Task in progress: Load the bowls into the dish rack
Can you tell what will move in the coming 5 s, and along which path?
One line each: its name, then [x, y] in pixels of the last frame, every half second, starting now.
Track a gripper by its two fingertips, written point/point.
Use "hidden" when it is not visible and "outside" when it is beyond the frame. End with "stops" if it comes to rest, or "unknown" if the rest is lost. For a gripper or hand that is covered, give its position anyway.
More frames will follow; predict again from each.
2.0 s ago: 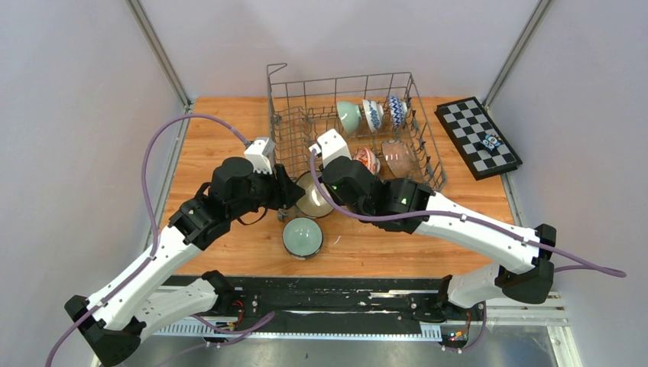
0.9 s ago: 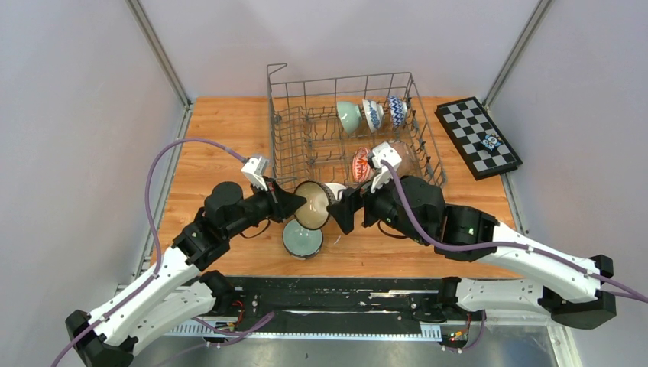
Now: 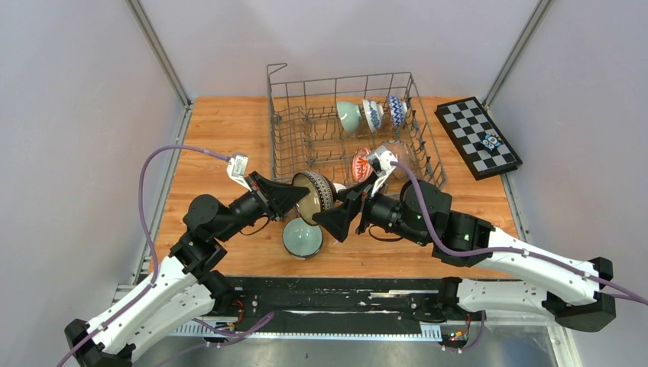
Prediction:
dark patterned bowl with beige inside: [314, 197] [313, 196] [314, 194] [320, 178] [332, 151] [338, 142] [338, 145] [326, 151] [323, 152] [326, 151] hidden
robot's left gripper: [307, 187]/[307, 188] [306, 186]/[307, 187] [307, 186]/[309, 187] [306, 180]/[316, 183] [298, 155]/[316, 152] [297, 157]/[316, 153] [274, 173]/[298, 177] [260, 190]/[286, 196] stops
robot's right gripper: [313, 214]/[334, 195] [312, 209]/[326, 196] [312, 207]/[329, 192] [316, 191]/[334, 179] [329, 156]/[347, 151] [332, 144]/[351, 140] [335, 146]/[353, 141] [338, 147]/[338, 147] [339, 146]/[339, 146] [353, 143]/[353, 143] [354, 138]/[354, 138]

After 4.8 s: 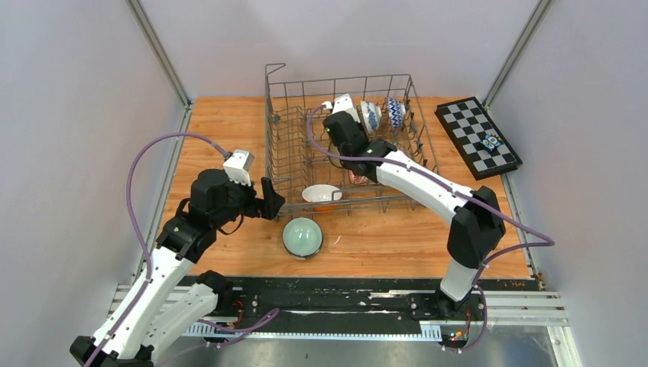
robot's right gripper: [357, 139]/[357, 139] [346, 137]/[346, 137] [343, 140]/[347, 137] [336, 144]/[351, 136] [321, 152]/[340, 144] [341, 145]/[363, 140] [345, 149]/[362, 152] [348, 156]/[349, 156] [351, 141]/[352, 141] [350, 133]/[350, 132] [341, 131]/[341, 131]

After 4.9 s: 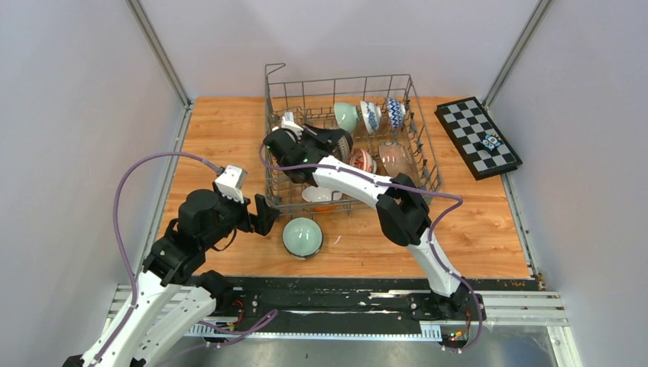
grey wire dish rack: [348, 147] [346, 147] [344, 148] [343, 151] [342, 153] [342, 154] [342, 154] [342, 154] [342, 154] [339, 154] [336, 154]
dark patterned bowl with beige inside: [339, 148] [337, 147] [334, 146] [335, 151] [337, 158] [335, 161] [333, 164] hidden [370, 175] [371, 189] [374, 207]
orange bowl with white inside: [322, 197] [320, 198] [317, 199] [317, 201] [317, 206] [317, 207] [317, 207] [317, 207] [317, 207] [314, 206] [310, 205]
robot's left gripper: [252, 201]/[279, 210] [251, 201]/[279, 211] [251, 200]/[279, 210] [251, 200]/[279, 210] [250, 200]/[278, 210] [250, 200]/[278, 210] [250, 200]/[278, 210] [249, 200]/[277, 209] [245, 188]/[275, 195] [250, 173]/[278, 175] [255, 166]/[256, 166]
robot's right gripper: [342, 132]/[342, 131] [336, 131]/[336, 130] [336, 133]/[336, 131] [335, 138]/[335, 137] [338, 146]/[338, 145] [334, 156]/[334, 156] [335, 155]/[335, 154] [345, 148]/[346, 148] [385, 150]/[386, 150] [404, 197]/[405, 197] [397, 216]/[397, 216]

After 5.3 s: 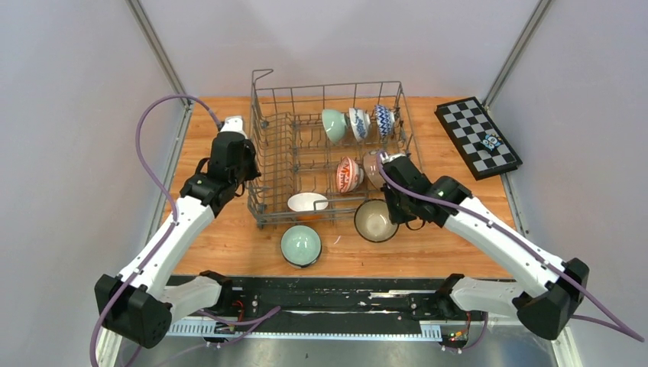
grey wire dish rack: [333, 154] [322, 144] [331, 143] [335, 143] [337, 143] [337, 143] [337, 143] [337, 143] [337, 145] stops
dark patterned bowl with beige inside: [376, 220] [385, 195] [404, 193] [394, 145] hidden [344, 133] [340, 145] [342, 151] [341, 158] [340, 167] [338, 174]
orange bowl with white inside: [308, 205] [312, 191] [338, 196] [338, 197] [338, 197] [338, 197] [338, 197] [338, 197] [339, 199] [341, 202] [342, 205]
pale green bowl with dark rim: [301, 245] [301, 245] [301, 246] [301, 248] [301, 248] [301, 248] [301, 248] [301, 248] [301, 251] [301, 255] [302, 259]
plain mint green bowl: [334, 125] [318, 112] [327, 116] [327, 116] hidden [327, 116] [327, 116] [327, 116] hidden hidden hidden
white bowl with blue flowers: [359, 123] [341, 107] [347, 107] [347, 108] [347, 108] [347, 108] [347, 108] [347, 108] [347, 110] stops
blue geometric patterned bowl: [385, 121] [365, 100] [369, 98] stops
red and white patterned bowl: [349, 174] [342, 156] [359, 156] [359, 157] [359, 157] [359, 157] [359, 157] [359, 157] [360, 159] stops
translucent pink bowl: [378, 167] [372, 144] [386, 140] hidden [388, 141] [388, 141] [388, 141] [388, 141] hidden hidden hidden
robot's left gripper: [255, 164]/[256, 164] [260, 156]/[261, 155] [295, 174]/[306, 171] [280, 175]/[305, 172] [248, 180]/[279, 184] [236, 199]/[267, 204] stops
robot's right gripper: [393, 214]/[394, 214] [402, 192]/[403, 192] [422, 185]/[423, 185] [419, 133]/[420, 133] [358, 116]/[359, 115] [346, 117]/[346, 116] [340, 131]/[340, 131] [340, 136]/[342, 133] [336, 146]/[342, 134] [328, 164]/[342, 146] [350, 160]/[369, 145]

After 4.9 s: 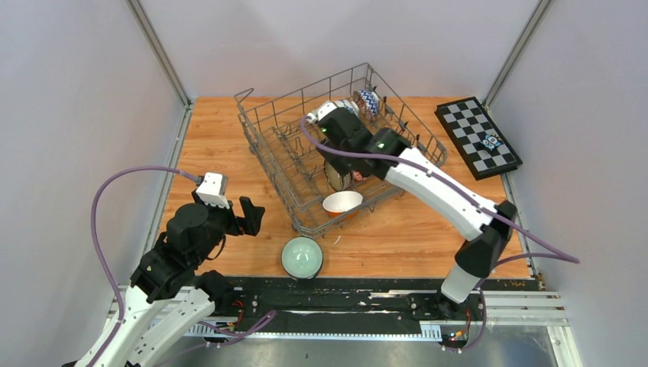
dark patterned bowl with beige inside: [338, 174] [338, 174] [338, 174] [338, 174] [338, 174] [338, 174] [338, 174] [336, 169] [334, 163] [330, 161] hidden
orange bowl with white inside: [342, 205] [342, 205] [342, 205] [342, 204] [343, 196] [357, 174] [392, 161] [396, 172] [397, 183] [372, 184] [336, 178]
plain mint green bowl: hidden hidden hidden [326, 123] [326, 123] [326, 123] [326, 123] [329, 118] [333, 113] stops
robot's left gripper: [232, 202]/[263, 207] [233, 202]/[264, 207] [236, 202]/[266, 209] [237, 203]/[266, 210] [236, 202]/[266, 210] [244, 193]/[273, 199] [276, 179]/[301, 178] [281, 167]/[282, 167] [274, 148]/[275, 148] [245, 144]/[270, 148] [265, 164]/[289, 170]
robot's right gripper: [344, 161]/[363, 144] [361, 183]/[379, 173] [354, 200]/[369, 194] [358, 207]/[362, 206] [357, 196]/[357, 196] [369, 166]/[369, 166] [414, 153]/[414, 153] [424, 171]/[424, 171] [426, 176]/[426, 176] [396, 168]/[397, 168] [355, 160]/[356, 160]

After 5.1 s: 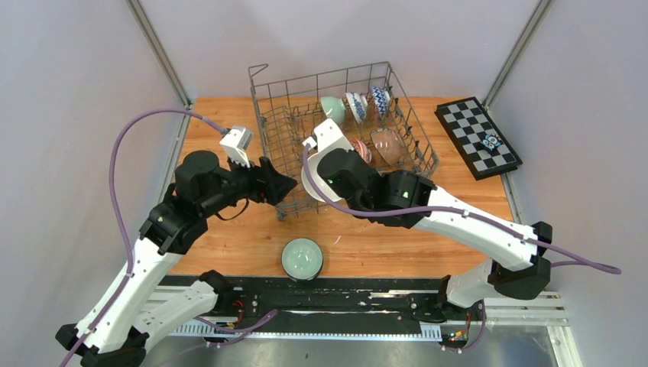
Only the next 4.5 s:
orange bowl with white inside: [325, 176] [322, 181] [319, 186] [321, 188] [326, 189] [331, 190] [334, 168] [334, 142] [323, 100] hidden
robot's left gripper: [275, 174]/[296, 181] [291, 184]/[307, 188] [304, 180]/[304, 180] [316, 190]/[316, 190] [323, 186]/[323, 187] [324, 185]/[324, 185] [320, 184]/[326, 187] [277, 163]/[300, 164] [255, 178]/[283, 189] [253, 184]/[282, 196]
robot's right gripper: [345, 160]/[346, 160] [338, 165]/[338, 164] [334, 168]/[335, 168] [334, 193]/[365, 176] [331, 198]/[354, 186] [330, 198]/[347, 187] [327, 196]/[344, 185] [331, 146]/[352, 139] [310, 98]/[328, 91] [305, 99]/[321, 92]

